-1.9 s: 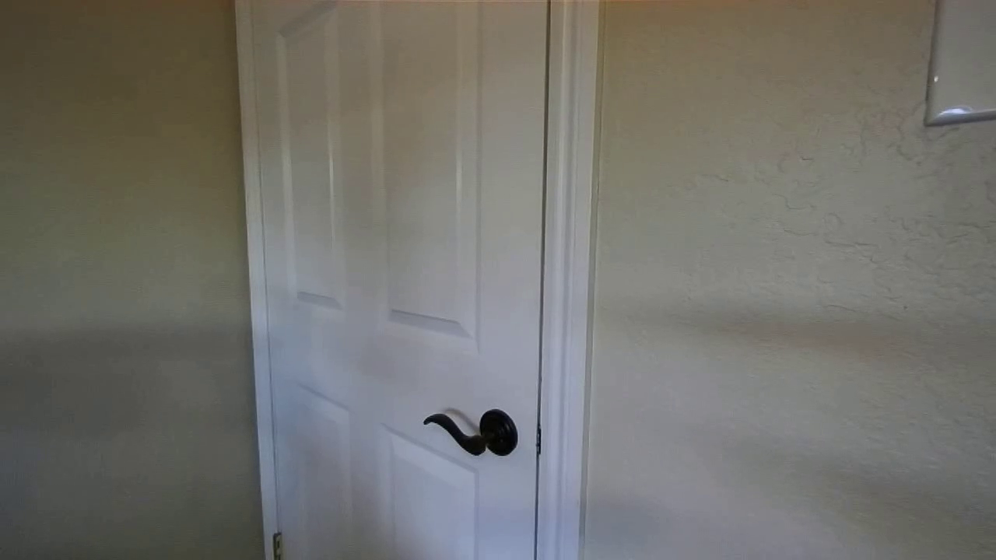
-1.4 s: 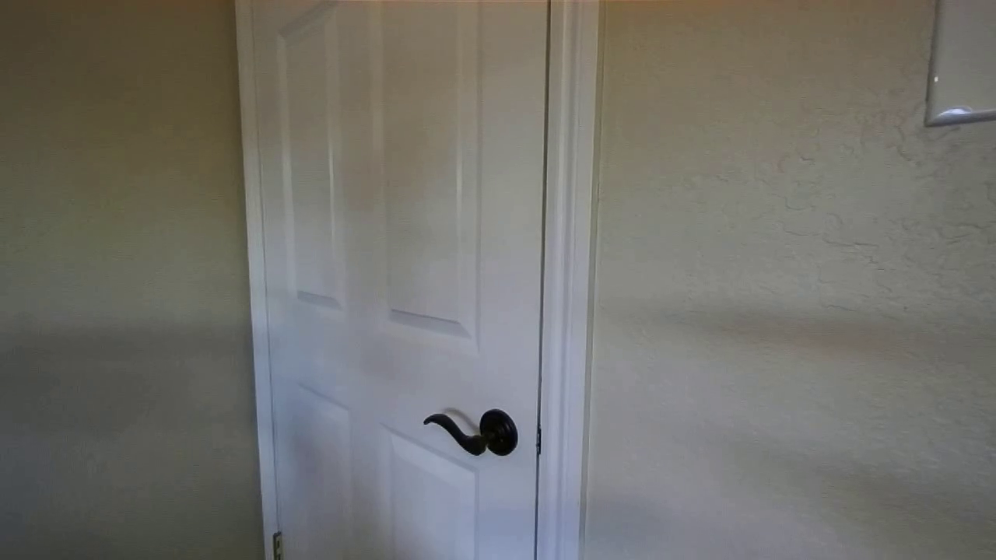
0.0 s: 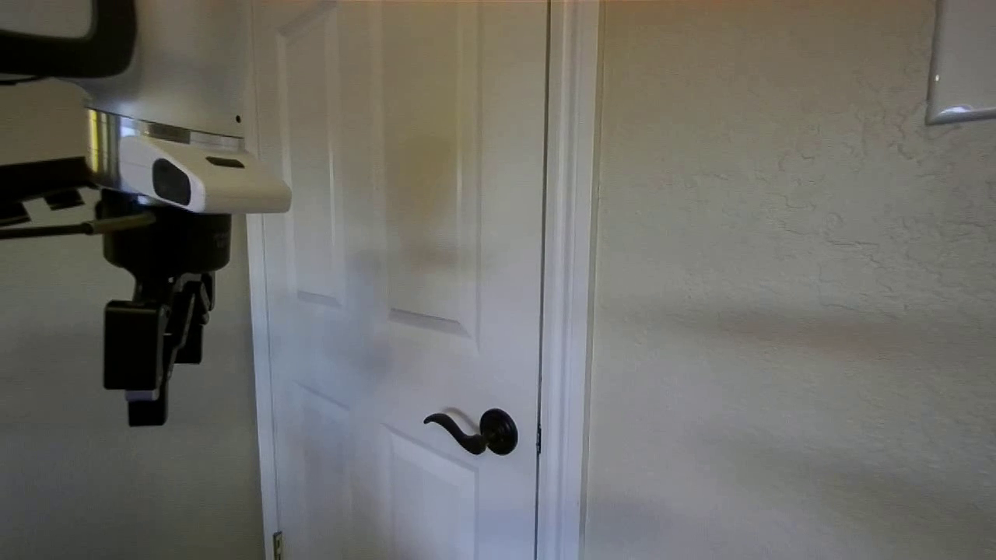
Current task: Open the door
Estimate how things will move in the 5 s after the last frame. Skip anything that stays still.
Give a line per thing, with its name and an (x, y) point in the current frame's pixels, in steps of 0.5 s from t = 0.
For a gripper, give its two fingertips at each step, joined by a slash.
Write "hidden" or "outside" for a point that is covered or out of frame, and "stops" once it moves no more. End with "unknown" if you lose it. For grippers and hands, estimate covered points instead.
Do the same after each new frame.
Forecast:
gripper: (155, 420)/(191, 365) (252, 442)/(286, 387) (292, 453)/(324, 399) (299, 454)/(329, 401) (351, 460)/(383, 409) (386, 472)/(418, 425) (410, 459)/(440, 417) (435, 451)/(458, 413) (439, 453)/(454, 428) (445, 447)/(452, 435) (449, 452)/(451, 448)

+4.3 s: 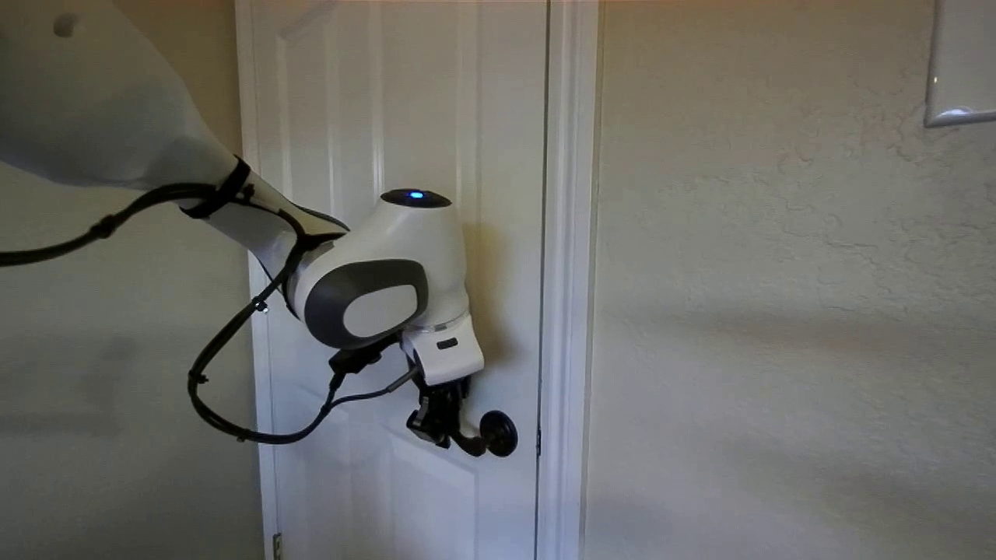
white panel door with black lever handle: (405, 280) (405, 280) (405, 280) (404, 280) (395, 280) (378, 280) (370, 280) stops
gripper: (444, 445)/(453, 431) (449, 451)/(451, 446) (449, 457)/(451, 453) (449, 488)/(452, 483) (421, 507)/(424, 502) (375, 527)/(378, 522) (354, 516)/(368, 487) (250, 398)/(271, 355) (208, 375)/(232, 331) (236, 401)/(268, 355) (242, 431)/(296, 386)

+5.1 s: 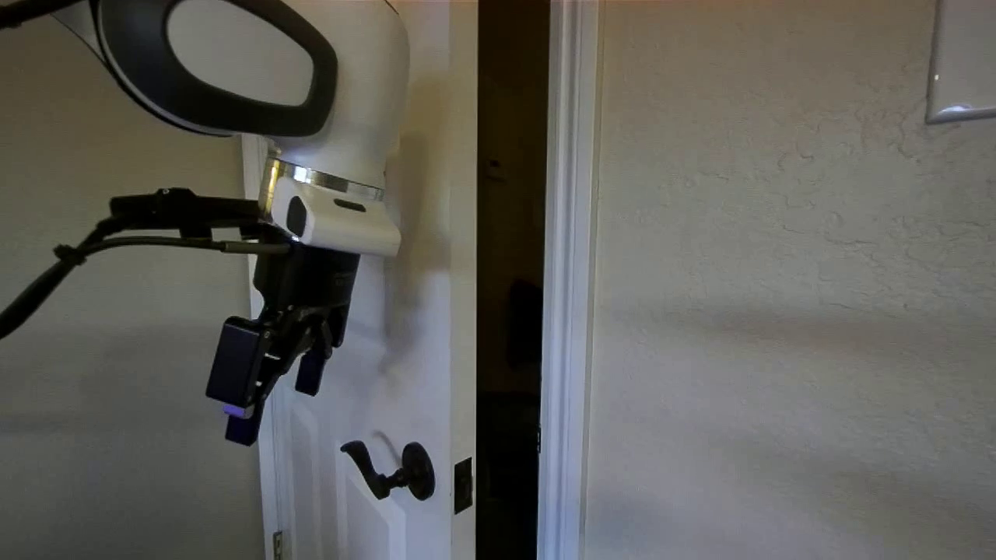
white panel door with black lever handle: (370, 280) (370, 280) (370, 280) (371, 280) (373, 280) (379, 280) (372, 280) (358, 280) (332, 280) (307, 280) (284, 280)
gripper: (247, 440)/(306, 396) (283, 490)/(354, 436) (374, 524)/(430, 457) (448, 517)/(489, 450) (486, 487)/(517, 425) (479, 455)/(502, 394) (469, 457)/(490, 393) (434, 476)/(460, 407) (384, 499)/(416, 421) (334, 520)/(371, 434) (280, 538)/(323, 449)

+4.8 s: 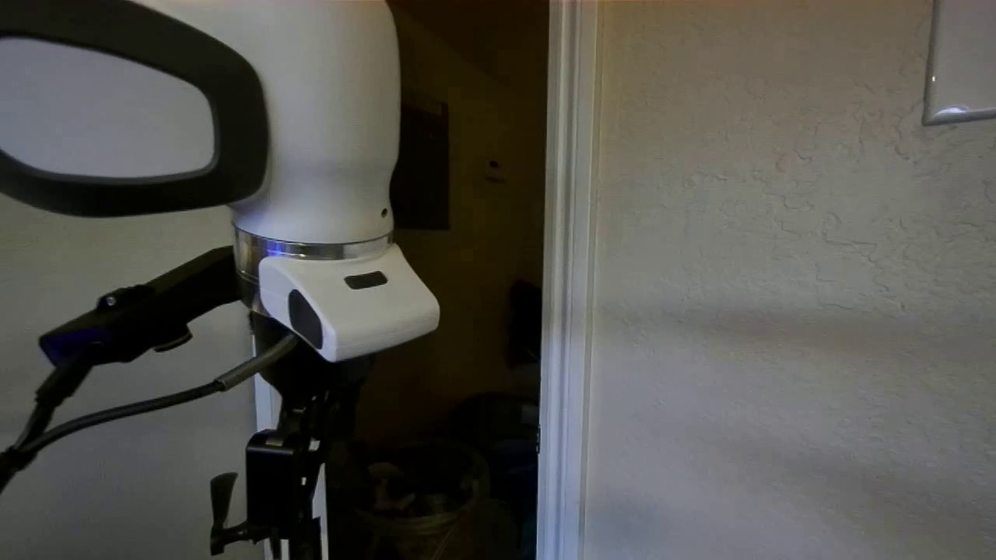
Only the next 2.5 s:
white panel door with black lever handle: (291, 280) (274, 280) (263, 280) (266, 280) (275, 280) (279, 280)
gripper: (301, 531)/(342, 443) (262, 540)/(309, 455) (250, 501)/(298, 436) (199, 534)/(259, 467) (144, 557)/(219, 469) outside/(133, 451)

